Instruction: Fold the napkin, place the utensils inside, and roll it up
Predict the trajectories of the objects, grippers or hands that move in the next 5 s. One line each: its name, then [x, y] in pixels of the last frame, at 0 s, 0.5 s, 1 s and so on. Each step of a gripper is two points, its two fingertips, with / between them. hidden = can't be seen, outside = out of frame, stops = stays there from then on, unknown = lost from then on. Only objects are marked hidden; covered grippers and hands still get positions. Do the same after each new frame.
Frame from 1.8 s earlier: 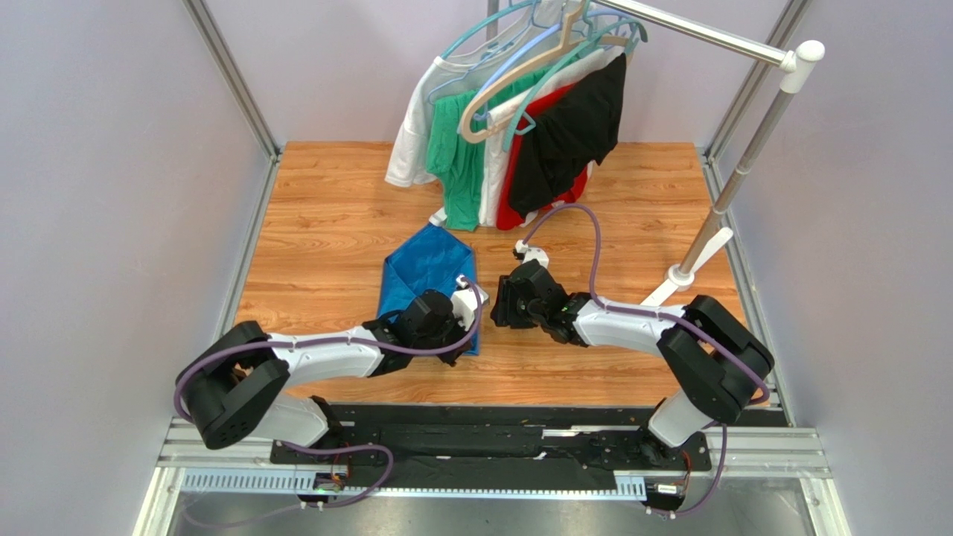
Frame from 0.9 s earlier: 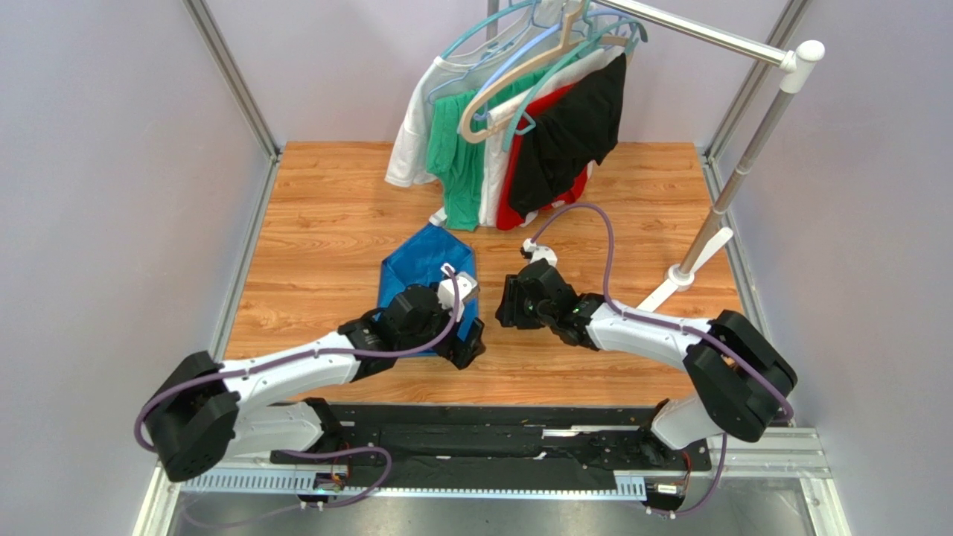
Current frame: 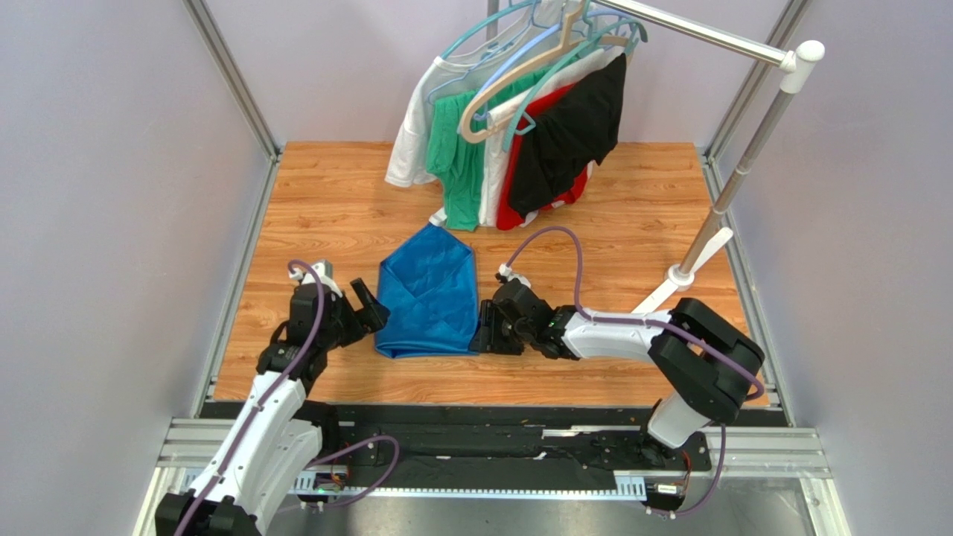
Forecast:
blue cloth napkin: [427, 299] [427, 299] [427, 299] [427, 299] [427, 299] [427, 299] [430, 299] [433, 301] [443, 305] [462, 312] [469, 310]
robot's left gripper: [353, 326]/[386, 311] [364, 340]/[392, 325] [364, 340]/[392, 325] [368, 347]/[392, 332] [373, 341]/[391, 330] [381, 335]/[386, 332] [387, 335]/[387, 335] [390, 337]/[390, 337] [400, 343]/[400, 343] [416, 351]/[416, 351] [423, 345]/[423, 345]
robot's right gripper: [470, 347]/[486, 348] [471, 346]/[481, 347] [471, 348]/[476, 349] [476, 348]/[476, 348] [476, 348]/[476, 348] [476, 348]/[476, 348] [476, 348]/[476, 348] [484, 346]/[484, 346] [495, 352]/[495, 352] [512, 363]/[512, 363] [510, 356]/[532, 355]

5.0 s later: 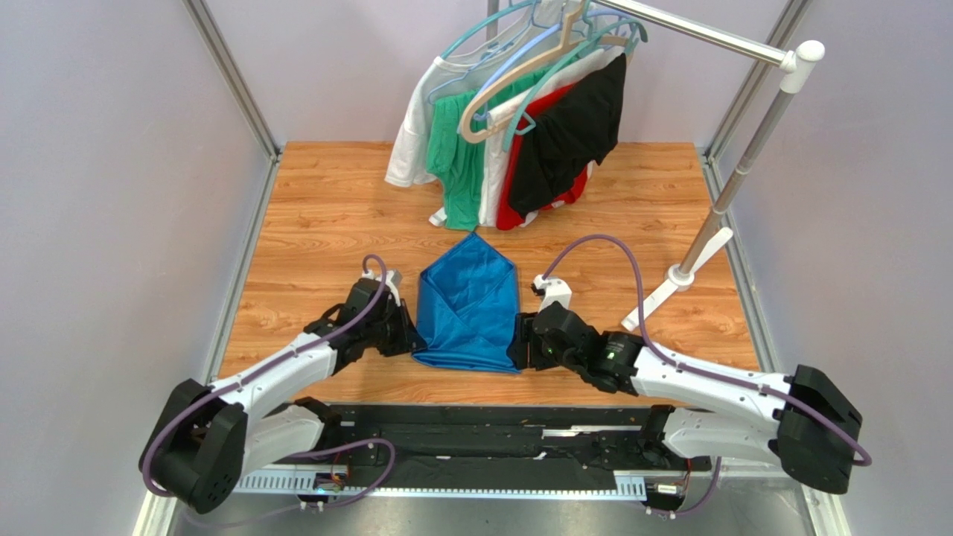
robot's left gripper: [424, 344]/[424, 344] [424, 345]/[424, 345] [423, 347]/[423, 347] [423, 347]/[423, 347] [423, 348]/[423, 348] [423, 348]/[423, 348] [423, 348]/[423, 348] [423, 349]/[423, 349] [398, 335]/[422, 326] [398, 323]/[419, 320] [415, 320]/[434, 326]
robot's right gripper: [509, 353]/[530, 349] [461, 367]/[476, 346] [447, 381]/[458, 358] [444, 378]/[453, 355] [443, 377]/[452, 352] [444, 376]/[453, 351] [447, 365]/[452, 353] [448, 363]/[449, 363] [451, 363]/[452, 362] [453, 346]/[453, 346] [455, 362]/[455, 362]

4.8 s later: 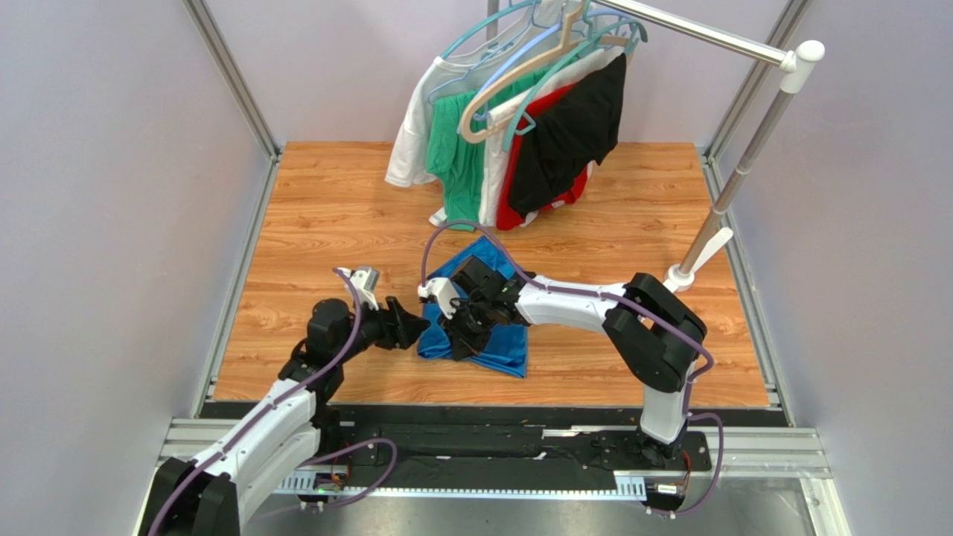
robot's left gripper: [408, 317]/[428, 321] [423, 329]/[441, 338] [429, 341]/[447, 350] [430, 344]/[449, 353] [435, 342]/[451, 349] [444, 343]/[444, 343] stops
robot's right gripper: [456, 357]/[456, 357] [453, 362]/[453, 362] [456, 358]/[456, 358] [457, 356]/[457, 356] [458, 355]/[458, 355] [458, 354]/[458, 353] [473, 337]/[484, 326] [491, 326]/[507, 309] [478, 332]/[491, 309] [459, 350]/[468, 323] [459, 359]/[465, 332]

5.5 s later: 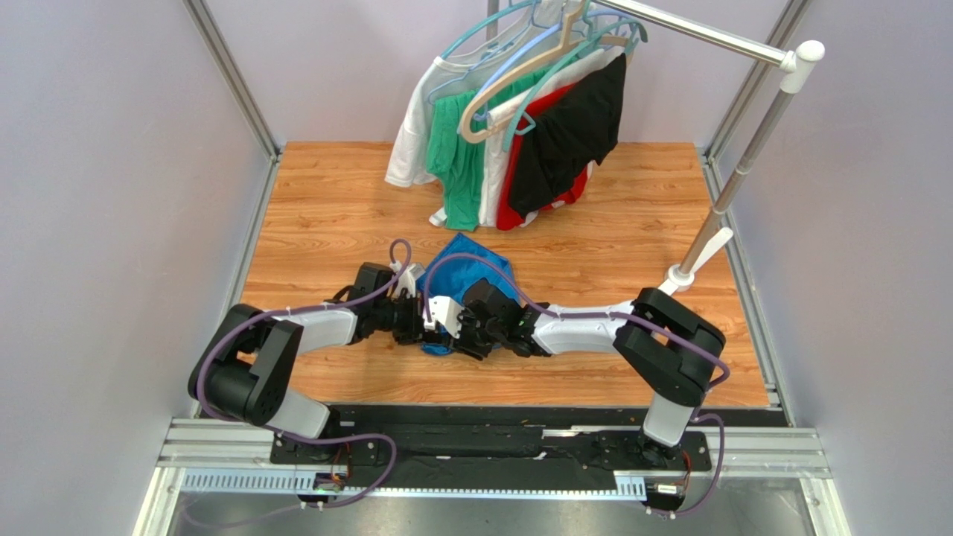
robot's left gripper: [444, 341]/[444, 341] [444, 341]/[444, 341] [444, 341]/[444, 341] [444, 340]/[444, 340] [439, 336]/[448, 335] [440, 338]/[441, 338] [438, 336]/[438, 336] [438, 335]/[438, 335] [438, 335]/[438, 335] [433, 332]/[440, 329] [411, 325]/[427, 320]
robot's right gripper: [457, 348]/[460, 336] [460, 351]/[464, 333] [458, 350]/[462, 334] [459, 343]/[459, 341] [459, 335]/[459, 335] [459, 334]/[459, 333] [466, 337]/[473, 318] [453, 336]/[459, 316] [451, 336]/[455, 322] [453, 337]/[454, 331] [453, 337]/[455, 332]

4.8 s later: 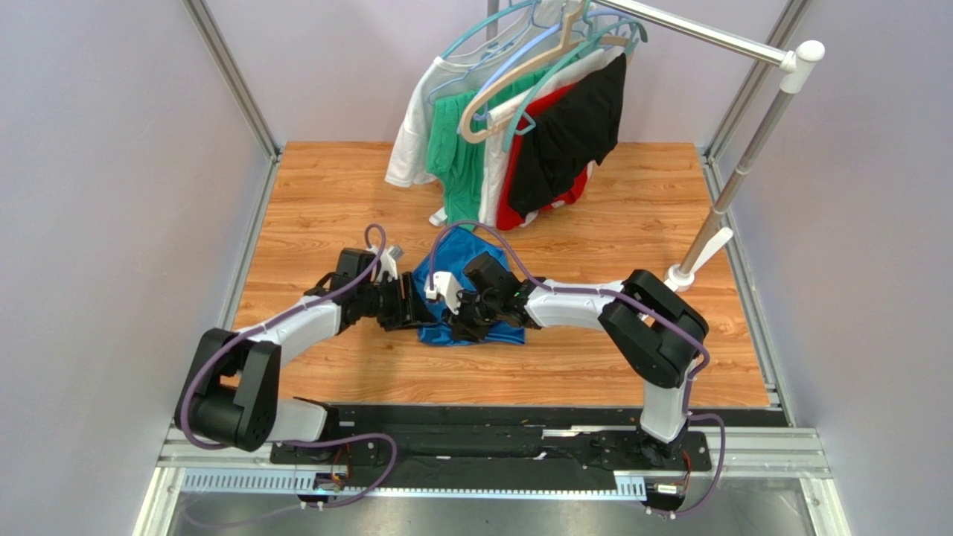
robot's left gripper: [421, 324]/[435, 319] [402, 330]/[428, 323] [410, 338]/[433, 329] [414, 332]/[432, 326] [418, 332]/[429, 328] [425, 329]/[425, 329] stops
robot's right gripper: [453, 337]/[455, 332] [452, 337]/[453, 332] [452, 336]/[453, 332] [451, 337]/[452, 333] [450, 337]/[451, 333] [449, 337]/[450, 333] [455, 329]/[462, 314] [472, 331]/[483, 318] [472, 349]/[486, 340] [485, 355]/[499, 348] [491, 340]/[505, 334]

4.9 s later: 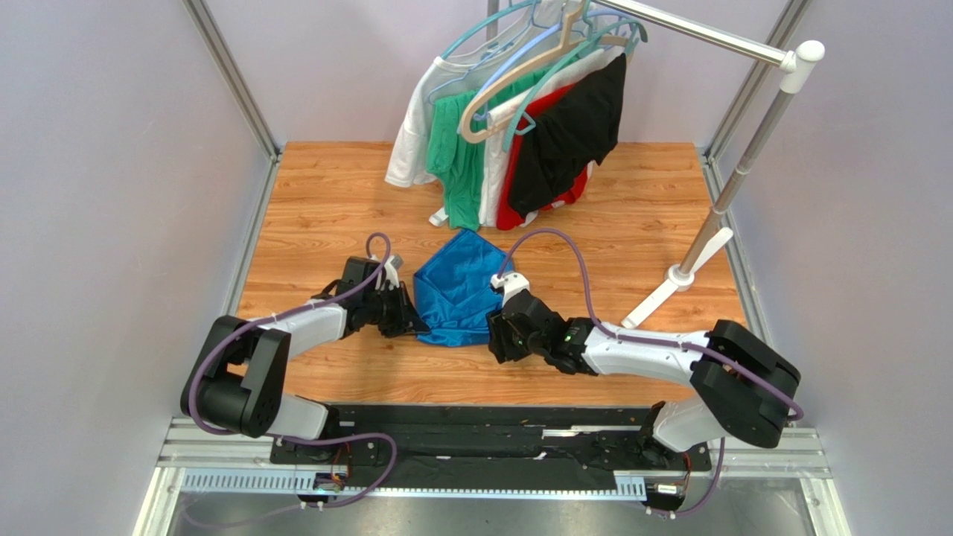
blue cloth napkin: [465, 295] [465, 295] [463, 296] [472, 309] [475, 323] [476, 329] [476, 329] stops
robot's left gripper: [427, 330]/[427, 330] [427, 330]/[427, 330] [426, 333]/[426, 333] [430, 343]/[430, 343] [426, 354]/[426, 354] [426, 358]/[426, 358] [427, 358]/[427, 358] [427, 354]/[427, 354] [411, 344]/[429, 338] [403, 335]/[420, 329] [412, 316]/[428, 318]
robot's right gripper: [491, 347]/[505, 340] [495, 334]/[509, 328] [493, 334]/[508, 325] [453, 366]/[464, 347] [447, 385]/[455, 365] [443, 381]/[449, 366] [444, 372]/[447, 366] [444, 370]/[444, 369] [446, 367]/[446, 367] stops

